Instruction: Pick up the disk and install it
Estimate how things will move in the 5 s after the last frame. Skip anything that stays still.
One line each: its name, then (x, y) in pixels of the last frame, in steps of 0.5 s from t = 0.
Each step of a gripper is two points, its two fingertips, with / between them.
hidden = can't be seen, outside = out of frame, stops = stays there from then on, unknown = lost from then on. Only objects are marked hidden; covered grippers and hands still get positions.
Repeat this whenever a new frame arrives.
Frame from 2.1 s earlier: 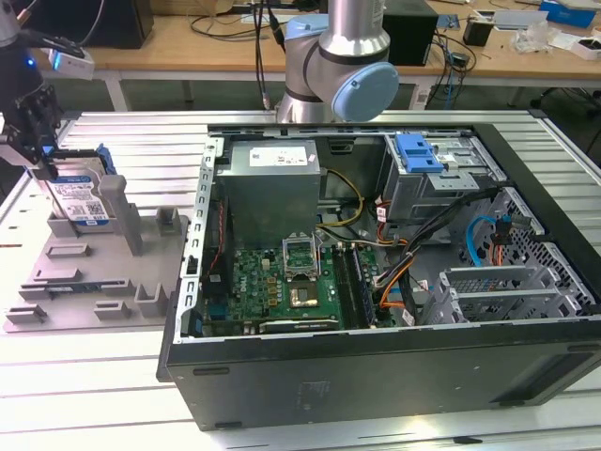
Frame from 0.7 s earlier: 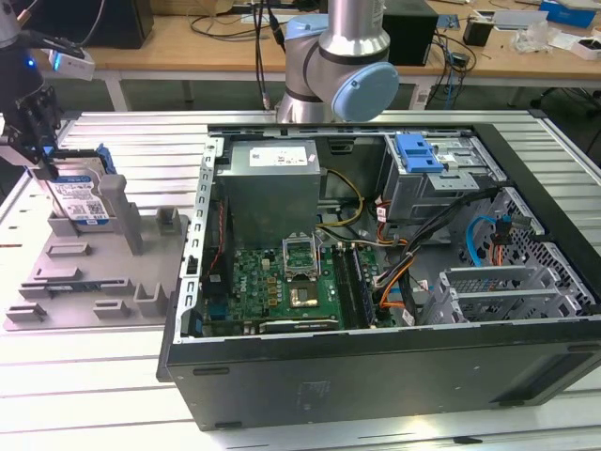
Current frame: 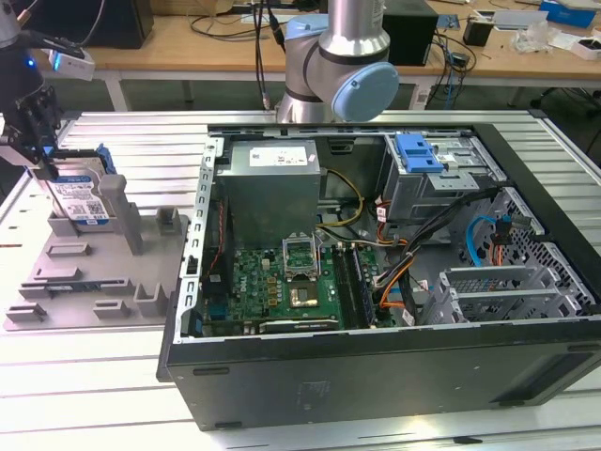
hard disk in blue caddy: (82, 191) (81, 189) (78, 185) (74, 177) (69, 169) (64, 161) (59, 151) (53, 138) (48, 124) (42, 111) (36, 98)
gripper: (53, 164)/(46, 176) (52, 162)/(45, 174) (49, 157)/(42, 169) (45, 149)/(37, 161) (41, 140)/(32, 152) (35, 130)/(27, 142) (29, 118)/(20, 130) (22, 104)/(12, 116) (13, 87)/(3, 98) (3, 68)/outside outside

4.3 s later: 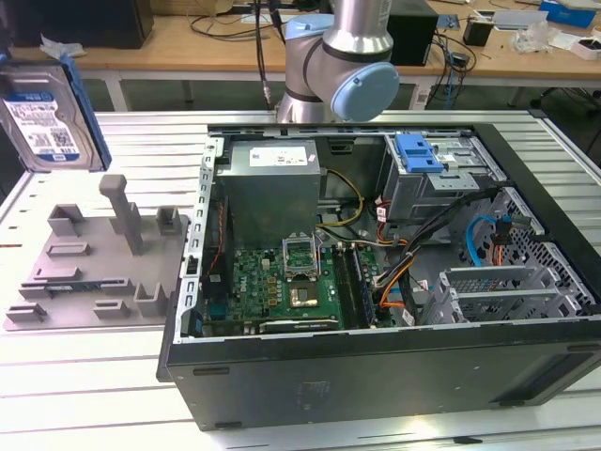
hard disk in blue caddy: (44, 116) (38, 104) (32, 91) (27, 78) (21, 65) (22, 64) (27, 66) (33, 69) (38, 72) (43, 76) (52, 82)
gripper: (7, 75)/outside outside outside outside outside outside outside outside outside outside (7, 33)/outside

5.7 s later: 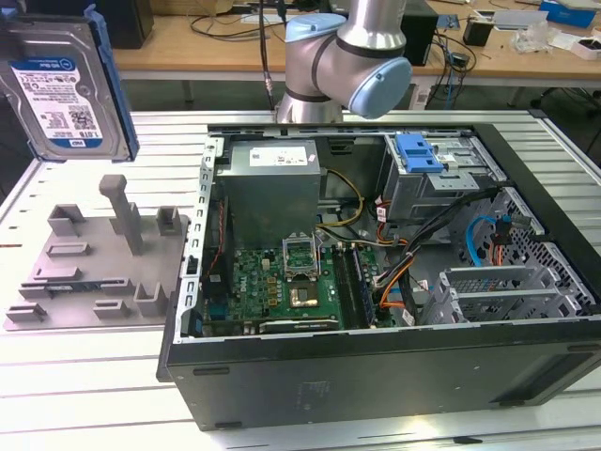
hard disk in blue caddy: (66, 90) (79, 97) (92, 104) (109, 111) (134, 118) (164, 124) (195, 129) (223, 133) (253, 139) (281, 143) (306, 146)
gripper: (21, 42)/(7, 54) (37, 50)/(24, 62) (53, 55)/(40, 68) (74, 62)/(62, 76) (95, 67)/(85, 82) (130, 74)/(122, 89) (160, 79)/(153, 95) (196, 85)/(192, 102) (227, 90)/(224, 107) (256, 95)/(256, 112) (298, 100)/(300, 117)

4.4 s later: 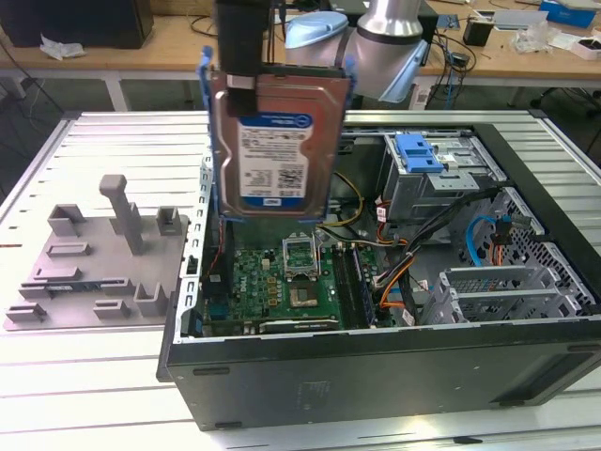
hard disk in blue caddy: (276, 143) (301, 145) (327, 148) (352, 151) (367, 152) (368, 152) (368, 152) (368, 151) (370, 152) (373, 154) (375, 155)
gripper: (251, 94)/(249, 111) (285, 98)/(286, 116) (331, 103)/(336, 121) (333, 103)/(337, 121) (334, 103)/(338, 121) (334, 103)/(339, 121) (335, 103)/(339, 121) (335, 101)/(340, 119) (342, 102)/(347, 121) (342, 105)/(347, 125) (343, 106)/(348, 127)

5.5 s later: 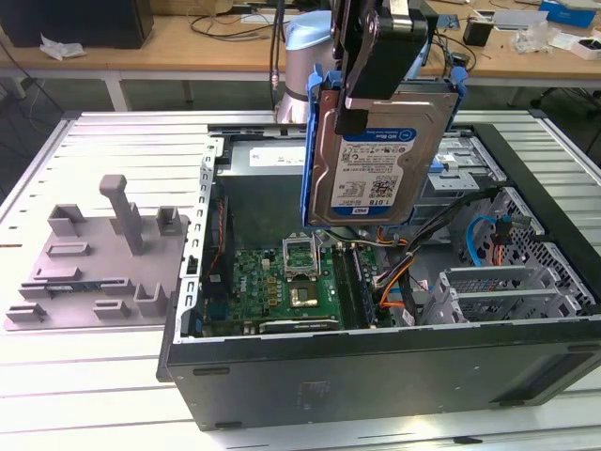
hard disk in blue caddy: (377, 156) (382, 157) (386, 157) (393, 159) (412, 162) (431, 166) (450, 170) (469, 174) (488, 179) (507, 184) (523, 188)
gripper: (343, 106)/(348, 127) (344, 106)/(349, 127) (349, 107)/(354, 128) (362, 110)/(369, 130) (383, 113)/(390, 134) (400, 116)/(409, 137) (419, 119)/(429, 141) (439, 124)/(450, 146) (464, 131)/(477, 154) (480, 135)/(494, 158) (499, 139)/(515, 163)

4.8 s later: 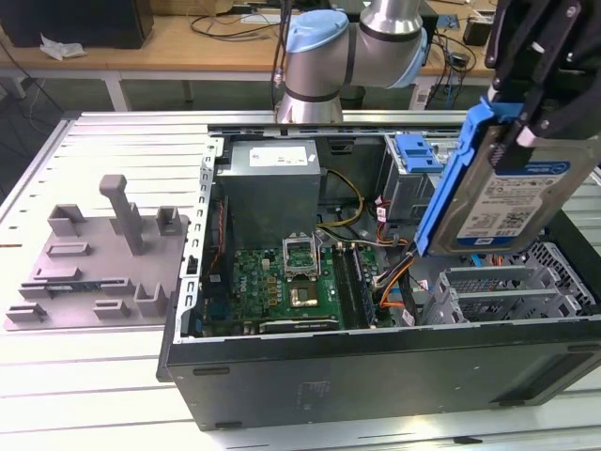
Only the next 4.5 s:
hard disk in blue caddy: (518, 187) (529, 189) (540, 191) (551, 193) (562, 196) (565, 197) (562, 199) (560, 201) (558, 203) (556, 206)
gripper: (490, 137)/(505, 161) (514, 141)/(531, 165) (532, 144)/(550, 168) (545, 146)/(564, 170) (545, 147)/(564, 171) (542, 147)/(560, 171) (541, 148)/(559, 172) (537, 152)/(555, 175) (536, 154)/(553, 178) (534, 156)/(551, 180)

